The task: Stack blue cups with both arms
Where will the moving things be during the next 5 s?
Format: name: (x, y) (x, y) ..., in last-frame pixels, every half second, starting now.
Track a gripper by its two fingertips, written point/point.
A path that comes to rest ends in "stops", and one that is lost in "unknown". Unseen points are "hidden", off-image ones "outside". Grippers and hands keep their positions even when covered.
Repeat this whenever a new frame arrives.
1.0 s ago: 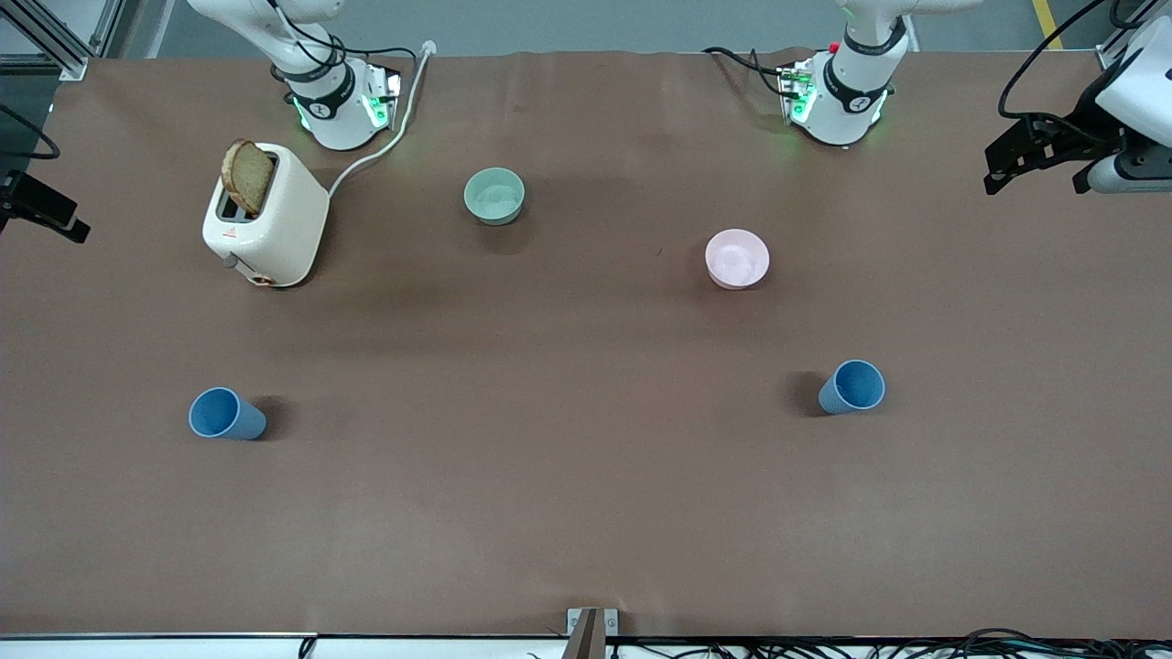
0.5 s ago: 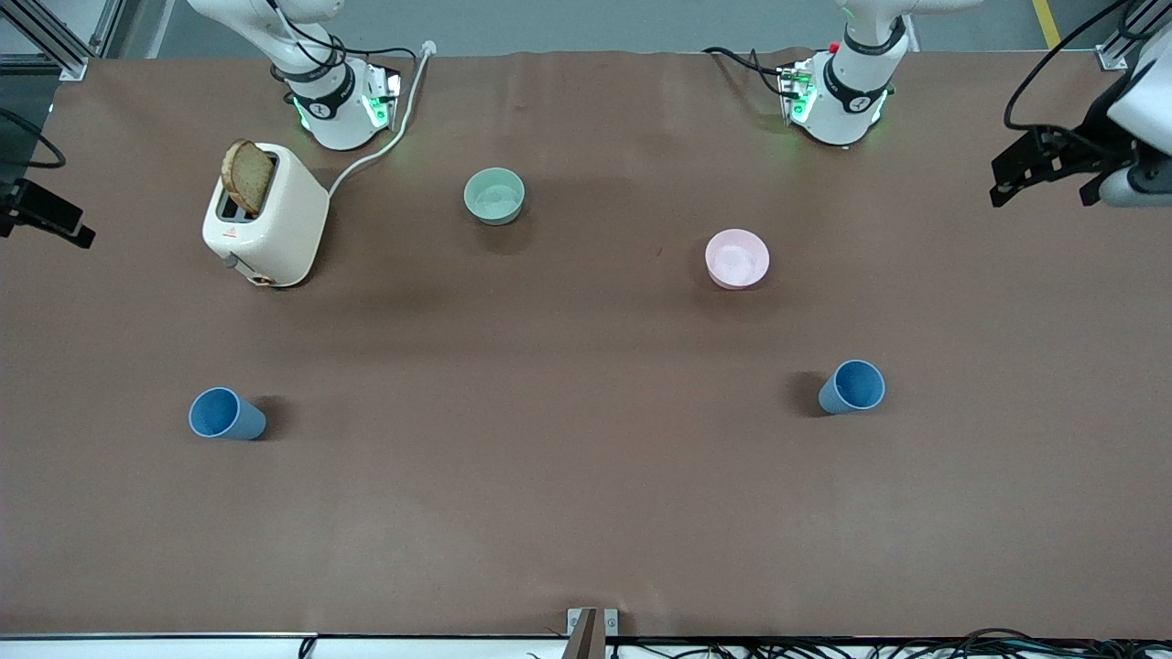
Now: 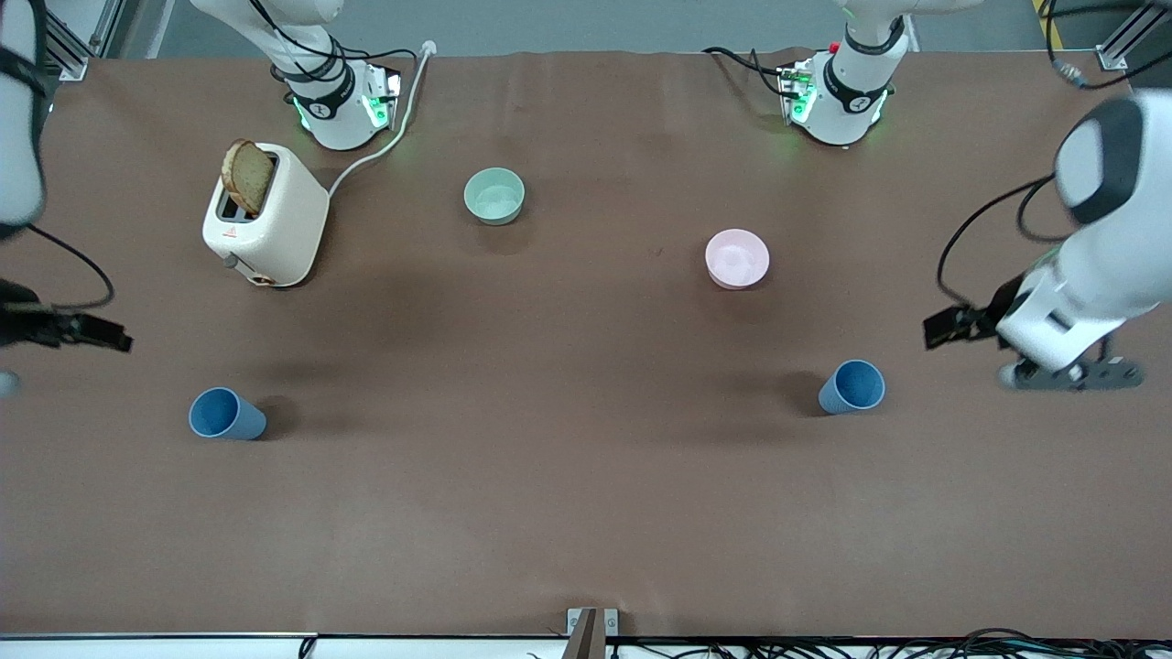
blue cup: (227, 414) (227, 414) (227, 414) (228, 413) (214, 396) (253, 367) (400, 338) (503, 323) (551, 322) (569, 325) (572, 330)
blue cup: (852, 388) (852, 388) (850, 388) (848, 389) (763, 373) (641, 345) (598, 345) (577, 346) stops
robot's left gripper: (931, 343)/(998, 342) (872, 386)/(926, 384) (862, 389)/(889, 388) (868, 392)/(874, 392) (798, 383)/(801, 382) (618, 323)/(621, 322) (589, 336)/(591, 335) (599, 369)/(633, 353) (785, 359)/(848, 336) (951, 269)/(1035, 257) (1018, 214)/(1103, 209)
robot's right gripper: (60, 340)/(125, 344) (135, 409)/(192, 406) (169, 416)/(219, 413) (204, 419)/(214, 419) (190, 401)/(192, 401) (220, 377)/(222, 377) (400, 340)/(402, 341) (480, 318)/(483, 319) (539, 320)/(541, 320) (549, 323)/(551, 324) (550, 325)/(552, 326)

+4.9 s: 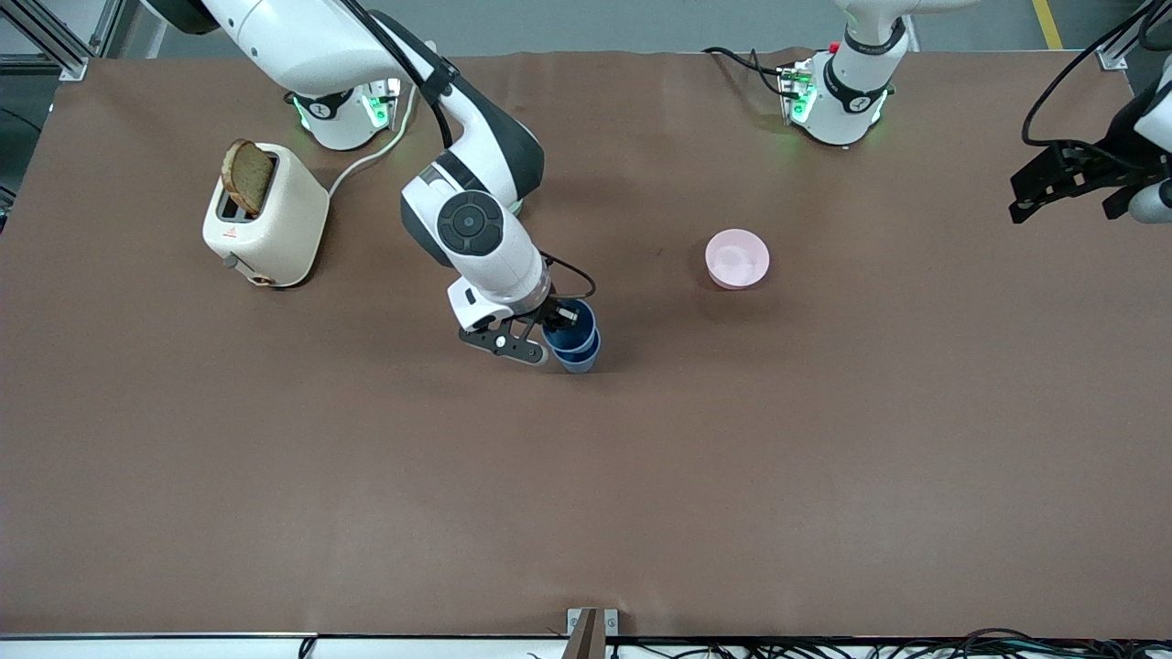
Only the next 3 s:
robot's right gripper: (550, 325)/(552, 325) (546, 328)/(553, 330) (522, 322)/(567, 335) (268, 318)/(331, 341) (55, 264)/(131, 282) (3, 247)/(81, 263) (6, 248)/(85, 262)

